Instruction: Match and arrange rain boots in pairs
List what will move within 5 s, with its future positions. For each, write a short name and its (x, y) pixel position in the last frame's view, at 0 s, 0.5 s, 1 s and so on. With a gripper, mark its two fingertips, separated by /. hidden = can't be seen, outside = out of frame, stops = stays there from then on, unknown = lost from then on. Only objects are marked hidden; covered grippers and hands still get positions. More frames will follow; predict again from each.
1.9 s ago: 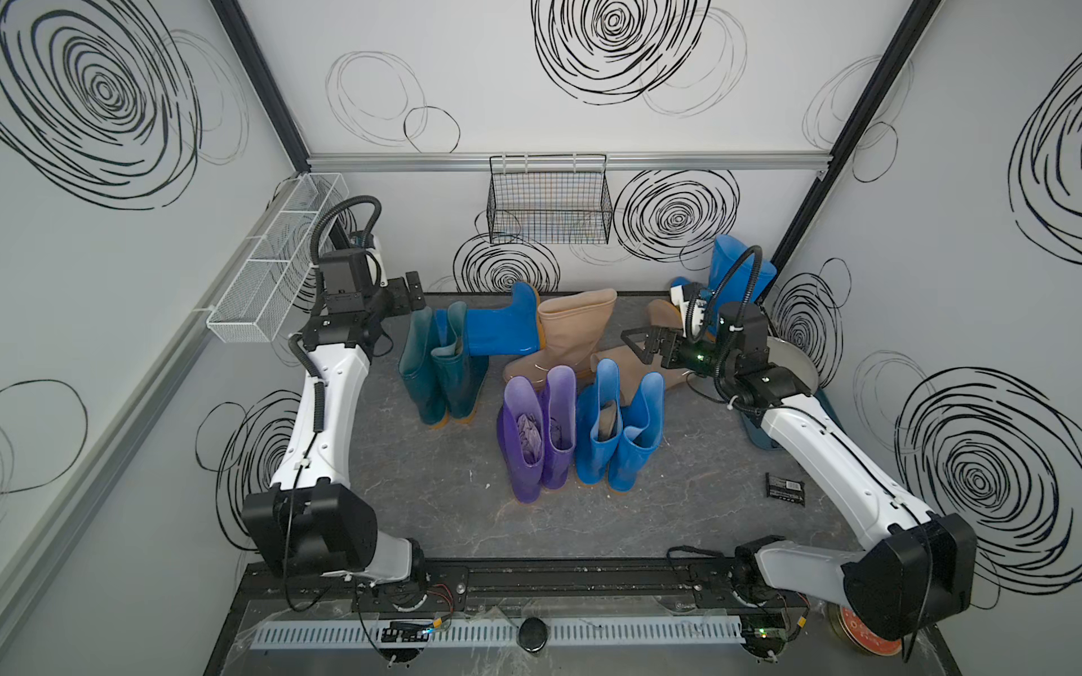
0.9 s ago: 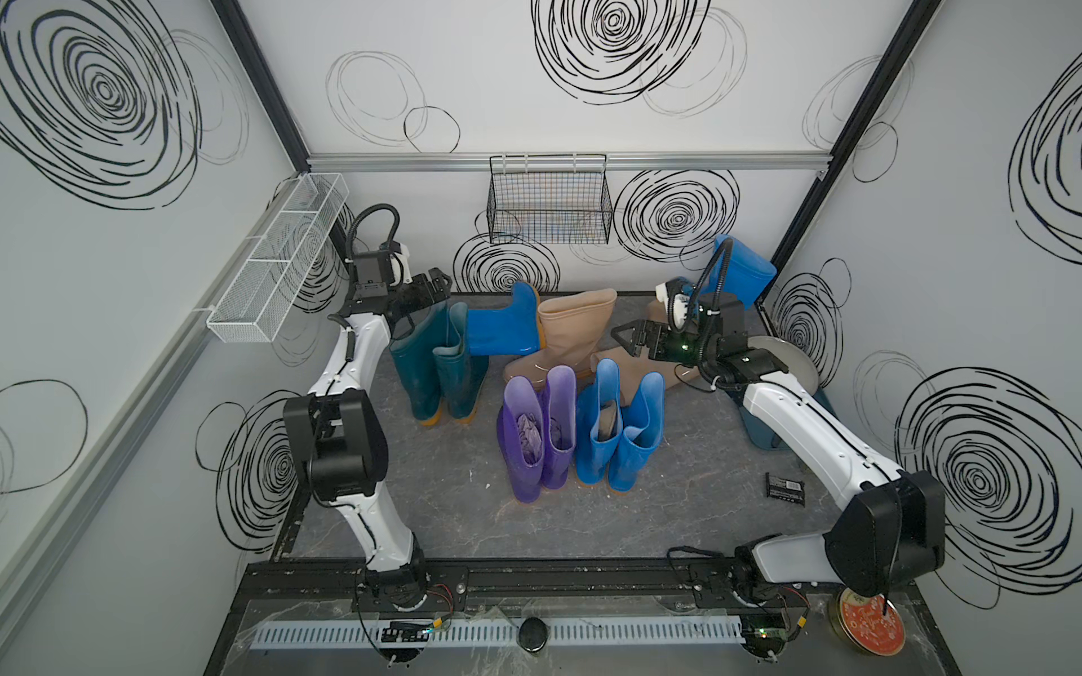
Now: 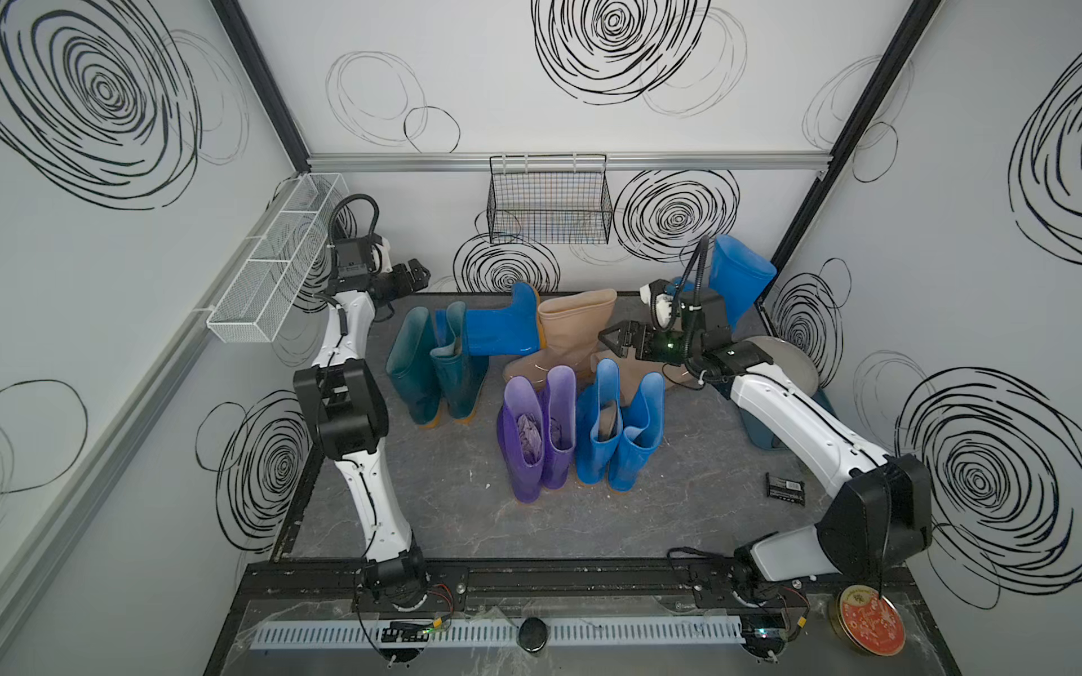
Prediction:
blue boot with orange sole: (506, 326) (510, 325) (508, 319) (490, 311) (476, 291) (455, 272) (436, 251) (444, 230) (447, 236) (455, 238) (472, 241)
robot's left gripper: (399, 287)/(431, 274) (445, 317)/(471, 305) (470, 300)/(471, 300) (485, 267)/(486, 266) (475, 241)/(477, 241) (449, 217)/(450, 216) (433, 188)/(435, 187) (428, 161)/(429, 160) (437, 167)/(439, 165) (449, 182)/(450, 181) (435, 182)/(454, 165)
robot's right gripper: (599, 337)/(627, 340) (593, 338)/(624, 342) (595, 344)/(625, 347) (602, 349)/(633, 350) (606, 346)/(637, 342) (579, 342)/(610, 327) (526, 346)/(559, 316) (473, 316)/(508, 280) (457, 272)/(499, 241) (450, 277)/(485, 249) (483, 263)/(485, 261)

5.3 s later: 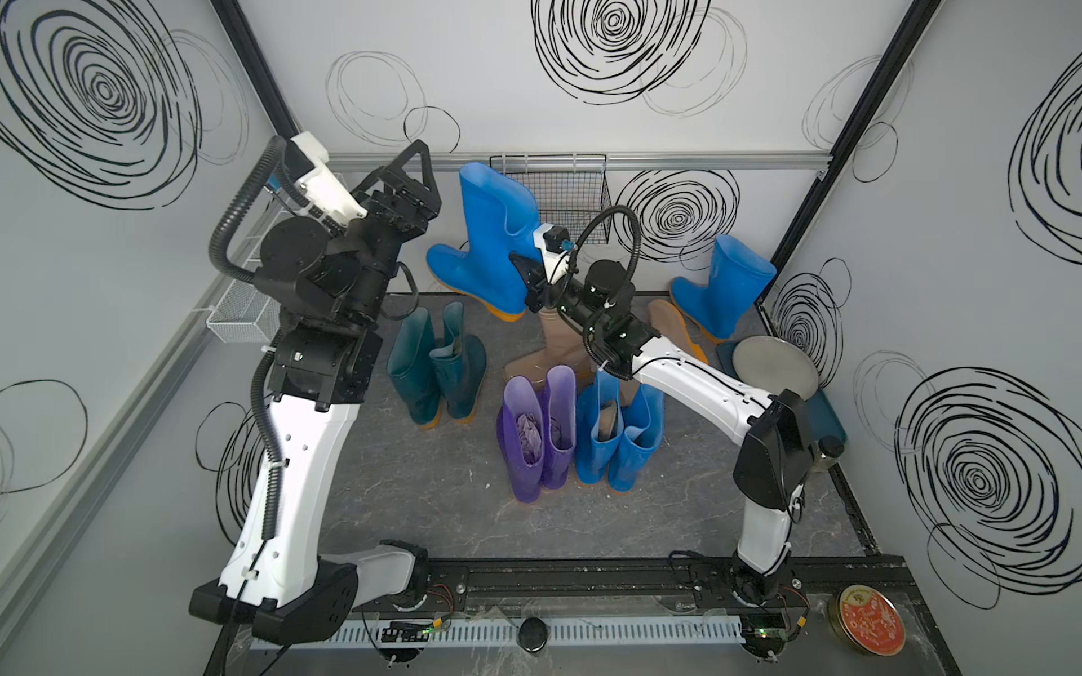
blue boot with orange sole: (490, 242) (563, 199) (640, 197) (708, 262) (717, 336) (714, 367) (709, 389) (710, 399) (709, 415) stops
robot's left gripper: (389, 170)/(424, 145) (392, 230)/(435, 213) (440, 283)/(482, 276) (506, 348)/(552, 358) (513, 387)/(560, 401) (524, 402)/(554, 411) (525, 400)/(528, 401) (513, 401)/(516, 401) (517, 394)/(534, 397) (523, 357)/(557, 367) (542, 323)/(578, 338)
robot's right gripper: (513, 252)/(515, 251) (577, 218)/(579, 217) (648, 209)/(649, 208) (732, 277)/(734, 276) (717, 357)/(720, 356) (720, 379)/(723, 379) (710, 403)/(713, 403) (703, 414)/(710, 414) (707, 384)/(752, 386) (758, 315)/(810, 326) (749, 310)/(789, 317)

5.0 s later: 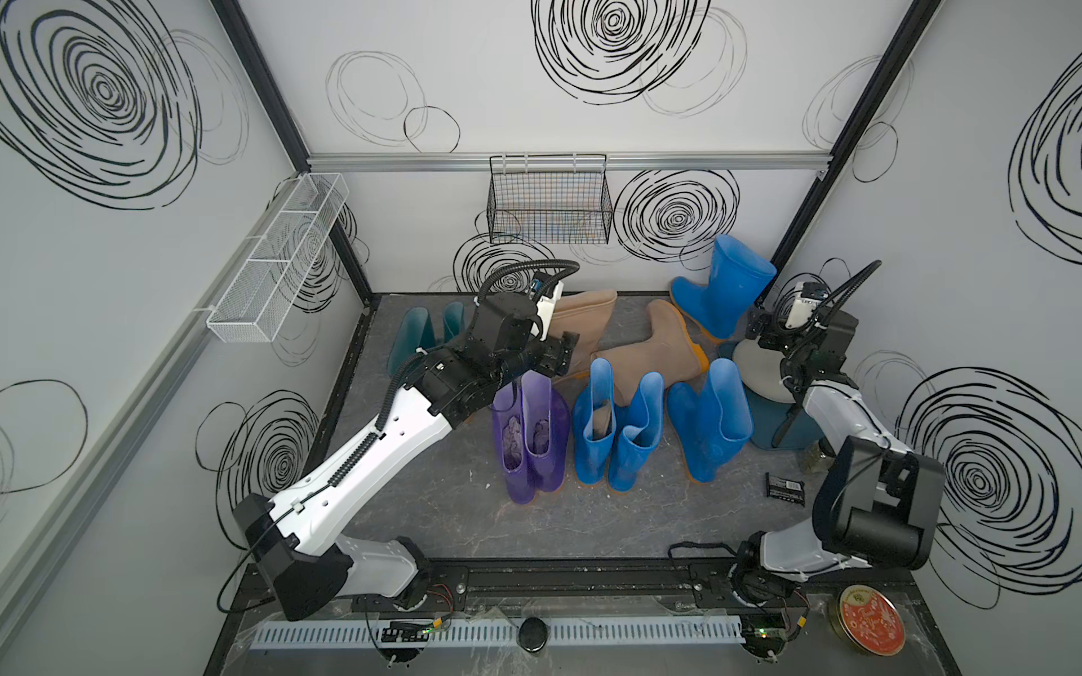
blue boot with orange sole: (725, 287) (725, 287) (710, 287) (709, 258) (700, 244) (684, 261) (676, 304) (683, 332) (696, 355) (691, 395) (689, 423)
robot's left gripper: (542, 323)/(578, 338) (553, 322)/(587, 337) (558, 318)/(593, 334) (548, 322)/(585, 338) (536, 332)/(573, 348) (524, 330)/(562, 347) (526, 333)/(563, 350) (552, 325)/(589, 345) (572, 324)/(609, 347) (574, 323)/(612, 346) (581, 325)/(618, 349)
robot's right gripper: (749, 310)/(789, 317) (729, 295)/(760, 293) (723, 285)/(725, 284) (723, 258)/(725, 258) (722, 230)/(724, 230) (695, 255)/(698, 255) (680, 309)/(682, 309) (699, 324)/(702, 324) (700, 355)/(703, 355) (701, 387)/(703, 387) (684, 388)/(720, 395)

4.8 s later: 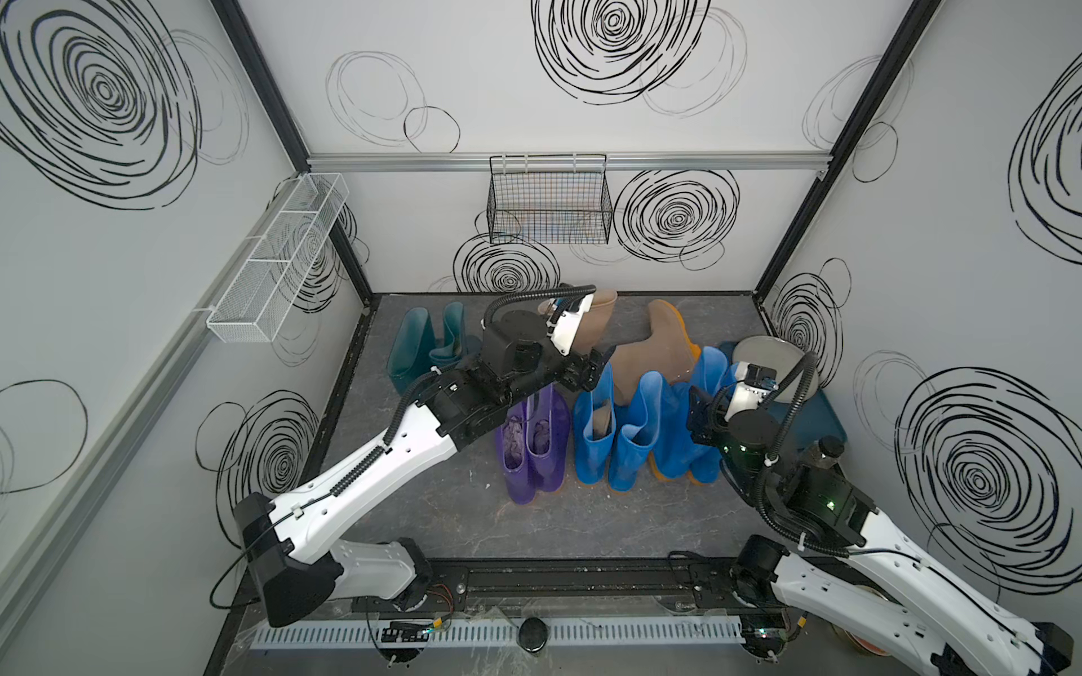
blue boot with orange sole: (717, 421) (724, 424) (727, 424) (727, 424) (739, 438) (743, 445) (738, 436) stops
blue boot with orange sole: (688, 417) (690, 433) (695, 436) (695, 435) (708, 450) (715, 452) (706, 428) stops
robot's left gripper: (577, 324)/(615, 348) (585, 326)/(622, 351) (584, 326)/(621, 351) (582, 327)/(619, 353) (571, 325)/(609, 349) (559, 321)/(597, 343) (545, 317)/(584, 337) (535, 302)/(570, 324) (546, 304)/(569, 323) (569, 313)/(570, 315) (574, 304)/(576, 306)
robot's right gripper: (689, 389)/(717, 394) (685, 374)/(727, 382) (722, 366)/(781, 382) (719, 390)/(764, 402) (738, 399)/(742, 400) (749, 406)/(753, 407) (738, 393)/(743, 395) (735, 363)/(773, 372) (670, 312)/(716, 301) (621, 304)/(651, 281) (619, 302)/(637, 273)

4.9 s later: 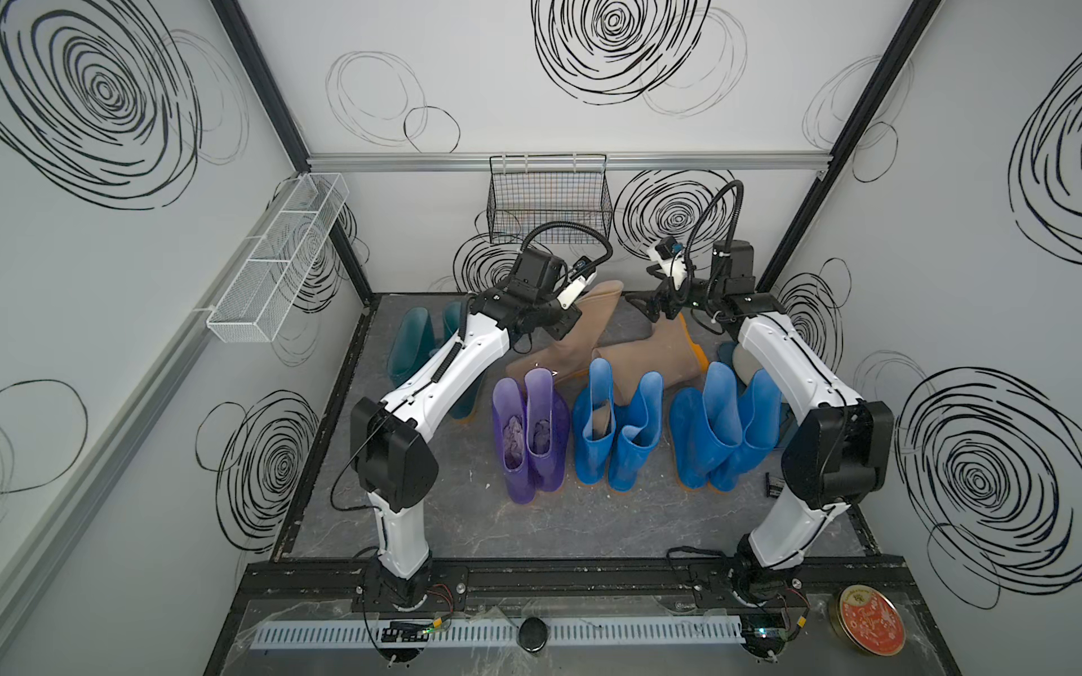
tan rain boot: (570, 336) (569, 323) (566, 311) (566, 300) (563, 299) (554, 305) (546, 313) stops
robot's left gripper: (572, 308)/(574, 310) (577, 292)/(579, 294) (544, 246)/(568, 262) (510, 239)/(547, 250) (489, 273)/(525, 278) (486, 286)/(520, 288) (482, 290)/(518, 290) (483, 291)/(522, 292) (502, 303)/(542, 307) (494, 304)/(536, 308) (492, 303)/(533, 307)
robot's right gripper: (626, 298)/(647, 271) (603, 301)/(613, 278) (591, 277)/(592, 275) (590, 257)/(592, 256) (576, 275)/(578, 275) (562, 292)/(564, 292) (531, 290)/(554, 297) (564, 255)/(595, 256) (634, 298)/(667, 297) (595, 360)/(626, 355) (606, 378)/(620, 375)

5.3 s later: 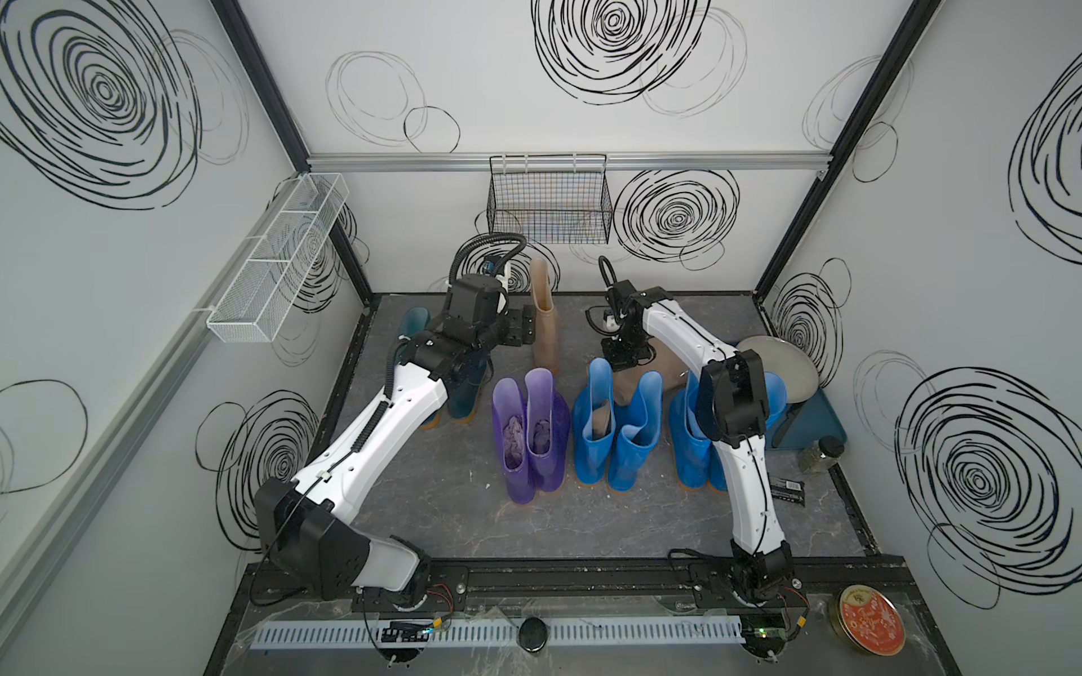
tan rain boot: (656, 355) (655, 354) (651, 348) (637, 339) (615, 329) (604, 323) (610, 323) (600, 321) (587, 311) (580, 304) (580, 304)
robot's left gripper: (494, 308)/(534, 312) (493, 313)/(533, 316) (493, 312)/(533, 315) (494, 311)/(534, 314) (508, 306)/(548, 310) (519, 302)/(558, 307) (531, 287)/(570, 292) (545, 300)/(563, 303) (550, 301)/(552, 302) (557, 294)/(559, 294) (545, 289)/(568, 295)
robot's right gripper: (615, 370)/(616, 370) (589, 385)/(625, 377) (622, 381)/(623, 380) (633, 315)/(634, 315) (625, 289)/(627, 289) (616, 299)/(644, 294) (609, 299)/(646, 295) (614, 306)/(616, 306) (590, 290)/(592, 290) (579, 286)/(581, 286) (574, 273)/(599, 277)

